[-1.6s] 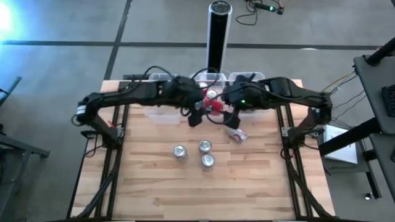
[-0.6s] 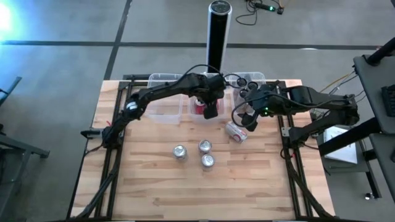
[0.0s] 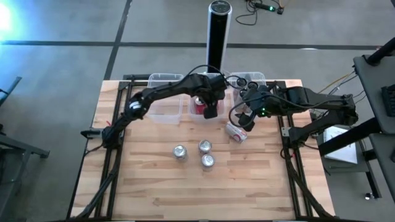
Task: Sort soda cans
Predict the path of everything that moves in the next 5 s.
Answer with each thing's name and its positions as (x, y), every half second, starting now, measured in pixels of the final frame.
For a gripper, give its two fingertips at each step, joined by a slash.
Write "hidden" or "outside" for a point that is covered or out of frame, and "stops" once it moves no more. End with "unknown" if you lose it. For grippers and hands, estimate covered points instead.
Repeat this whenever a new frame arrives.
silver soda can: (236, 132) (236, 132) (236, 132) (236, 132) (236, 132) (236, 132) (236, 132) (235, 131) (229, 133) (230, 135) (224, 134)
robot's left gripper: (211, 97)/(213, 108) (209, 98)/(212, 109) (210, 99)/(213, 111) (208, 96)/(212, 109) (215, 97)/(217, 111) (224, 101)/(225, 115) (224, 104)/(227, 118) (218, 99)/(221, 114) (217, 100)/(220, 115) (211, 101)/(214, 115) (188, 103)/(190, 118)
robot's right gripper: (236, 114)/(244, 101) (236, 115)/(244, 102) (235, 120)/(244, 108) (236, 128)/(244, 117) (240, 142)/(249, 130) (240, 144)/(249, 134) (236, 139)/(246, 130) (236, 136)/(245, 127) (227, 138)/(235, 130) (225, 143)/(232, 134) (235, 139)/(239, 126)

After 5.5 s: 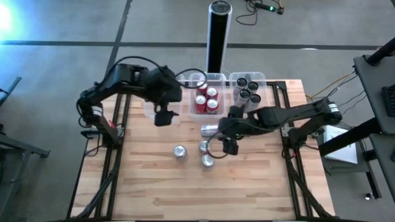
silver soda can: (213, 131) (193, 121) (185, 120) (184, 121) (185, 120) (185, 120) (184, 115) (178, 98) (170, 85) (175, 86) (181, 97)
robot's left gripper: (179, 97)/(178, 114) (171, 102)/(170, 118) (183, 109)/(181, 126) (186, 111)/(183, 127) (189, 113)/(186, 129) (190, 112)/(187, 128) (190, 111)/(188, 124) (180, 95)/(180, 109) (181, 80)/(180, 94) (186, 82)/(183, 96) (188, 87)/(186, 103)
robot's right gripper: (219, 137)/(221, 124) (197, 126)/(200, 112) (189, 126)/(192, 113) (189, 126)/(193, 112) (190, 126)/(192, 112) (189, 127)/(191, 113) (189, 125)/(191, 111) (191, 111)/(195, 91) (173, 105)/(180, 86) (170, 104)/(175, 90) (176, 111)/(180, 98)

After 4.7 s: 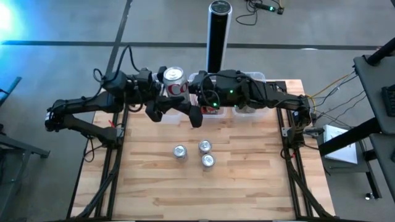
silver soda can: (177, 86) (183, 104) (188, 114) (189, 116) (185, 112) (179, 105) (174, 99) (167, 93) stops
robot's left gripper: (188, 82)/(185, 96) (184, 93)/(183, 110) (186, 105)/(186, 120) (187, 109)/(185, 124) (190, 109)/(189, 124) (191, 110)/(190, 123) (174, 95)/(176, 108) (164, 85)/(170, 95) (163, 88)/(170, 96) stops
robot's right gripper: (172, 105)/(176, 92) (183, 118)/(187, 104) (193, 127)/(195, 113) (196, 129)/(197, 116) (195, 129)/(196, 115) (194, 129)/(196, 114) (203, 115)/(208, 98) (212, 120)/(217, 103) (212, 128)/(217, 111) (212, 131)/(218, 115) (212, 131)/(218, 115)

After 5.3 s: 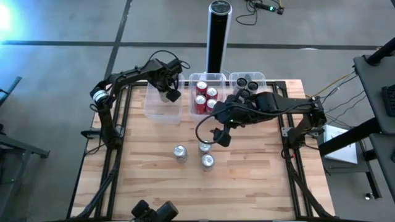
robot's left gripper: (162, 90)/(169, 96) (162, 89)/(169, 95) (161, 90)/(167, 97) (160, 89)/(167, 96) (159, 87)/(166, 95) (160, 89)/(166, 96) (158, 89)/(167, 98) (159, 80)/(170, 89) (173, 118)/(175, 135) (177, 138)/(177, 154) (181, 144)/(180, 159)
robot's right gripper: (211, 131)/(217, 115) (211, 131)/(217, 115) (211, 133)/(217, 117) (211, 133)/(217, 117) (211, 134)/(217, 118) (211, 134)/(217, 118) (211, 134)/(217, 118) (210, 132)/(216, 116) (211, 145)/(218, 130) (207, 143)/(216, 129) (207, 144)/(215, 130)

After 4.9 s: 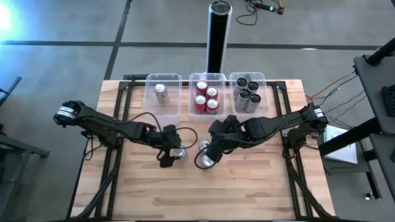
silver soda can: (180, 154) (181, 154) (174, 137) (162, 100) (164, 105) (167, 106) stops
robot's left gripper: (181, 142)/(180, 158) (184, 147)/(184, 158) (179, 124)/(178, 137) (161, 85)/(165, 97) (161, 94)/(167, 103) (164, 98)/(171, 106) (165, 99)/(170, 107) (165, 98)/(171, 107) (168, 98)/(175, 106) stops
robot's right gripper: (207, 144)/(215, 130) (208, 143)/(216, 129) (211, 131)/(219, 117) stops

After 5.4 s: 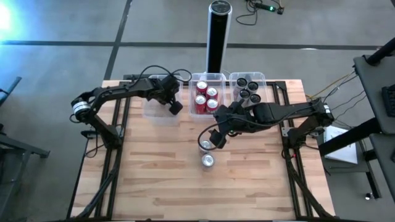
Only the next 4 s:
robot's left gripper: (169, 98)/(178, 107) (170, 97)/(179, 105) (168, 96)/(176, 105) (186, 122)/(183, 138) (203, 136)/(195, 149) (209, 138)/(200, 151) (210, 138)/(202, 151) (209, 143)/(201, 155) (212, 142)/(204, 155)
robot's right gripper: (209, 131)/(218, 117) (209, 130)/(218, 117) (209, 131)/(219, 119) (217, 142)/(225, 128) (221, 149)/(230, 136) (223, 154)/(233, 141) stops

